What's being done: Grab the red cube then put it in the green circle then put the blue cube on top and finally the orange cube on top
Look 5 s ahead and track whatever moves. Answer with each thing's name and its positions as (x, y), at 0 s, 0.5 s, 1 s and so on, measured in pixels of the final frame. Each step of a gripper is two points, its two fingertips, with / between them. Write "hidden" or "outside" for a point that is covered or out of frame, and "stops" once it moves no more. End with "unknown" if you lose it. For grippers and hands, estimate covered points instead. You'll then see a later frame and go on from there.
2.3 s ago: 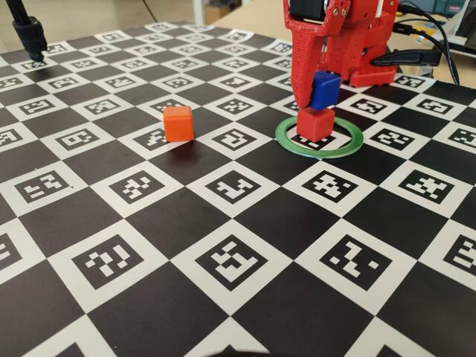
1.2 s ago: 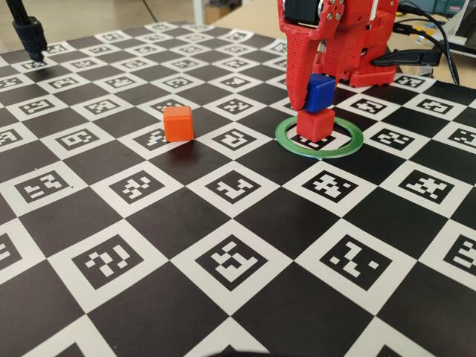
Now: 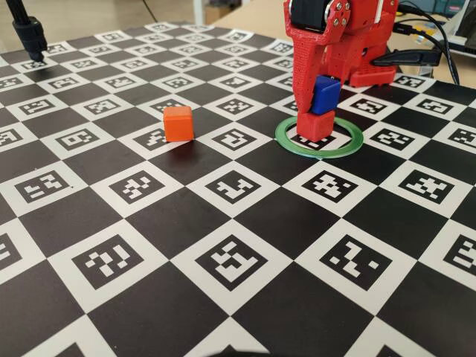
red robot gripper: (304, 113)/(332, 95) (303, 113)/(331, 96) (301, 114)/(330, 97) (294, 112)/(334, 96) (287, 110)/(337, 95) (288, 80)/(341, 71) (284, 19)/(335, 22) outside (178, 44)/(242, 36) (169, 71)/(232, 58) (151, 93)/(216, 79)

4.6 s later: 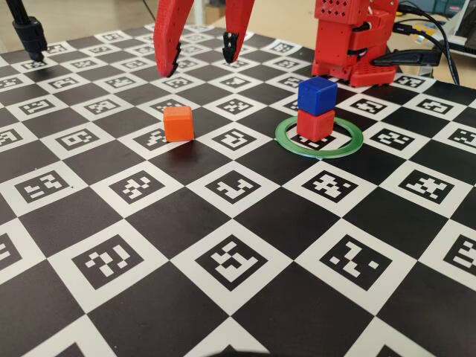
red robot gripper: (167, 77)/(230, 63) (147, 97)/(213, 83) (151, 122)/(211, 106) (146, 129)/(208, 114) (142, 135)/(204, 122) (138, 134)/(205, 124) (142, 138)/(210, 130) (140, 136)/(211, 132) (132, 131)/(205, 131) (139, 131)/(200, 131) (159, 133)/(197, 131)

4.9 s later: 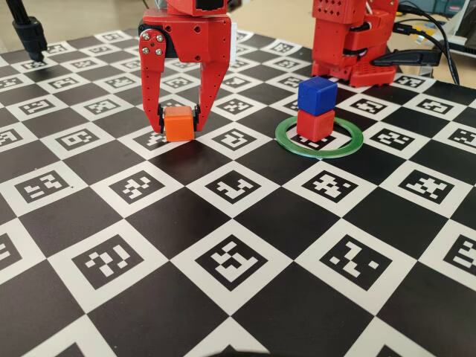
orange cube: (179, 123) (176, 125) (184, 98) (203, 44) (239, 1) (279, 0) (301, 10) (311, 26) (321, 42) (320, 54) (321, 46)
red robot gripper: (159, 133)/(198, 131) (157, 134)/(195, 132) (165, 108)/(204, 105) (183, 55)/(222, 51) (216, 10)/(257, 7) outside outside outside (303, 56)/(332, 43) (306, 69)/(332, 54) (306, 60)/(333, 47)

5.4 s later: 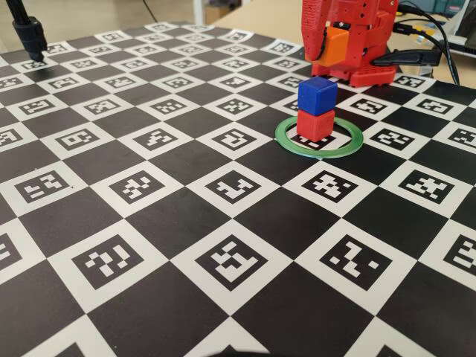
orange cube: (328, 47) (340, 49) (332, 55) (326, 60) (324, 63) (322, 65) (321, 67) stops
red robot gripper: (313, 61)/(340, 47) (324, 62)/(351, 50) (316, 69)/(343, 56) (310, 75)/(338, 61) (309, 77)/(336, 64) (307, 79)/(334, 66) (305, 81)/(332, 68) (302, 82)/(333, 68) (300, 82)/(334, 68) (301, 81)/(336, 64) (300, 69)/(339, 56)

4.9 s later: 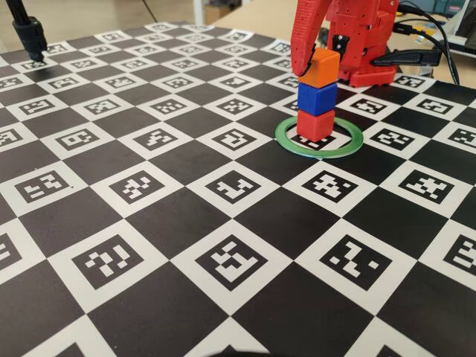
red robot gripper: (299, 76)/(338, 60) (302, 41)/(344, 38) outside outside outside outside (255, 54)/(251, 52) (258, 67)/(254, 66) (263, 89)/(259, 89) (285, 93)/(278, 94) (285, 93)/(278, 94)

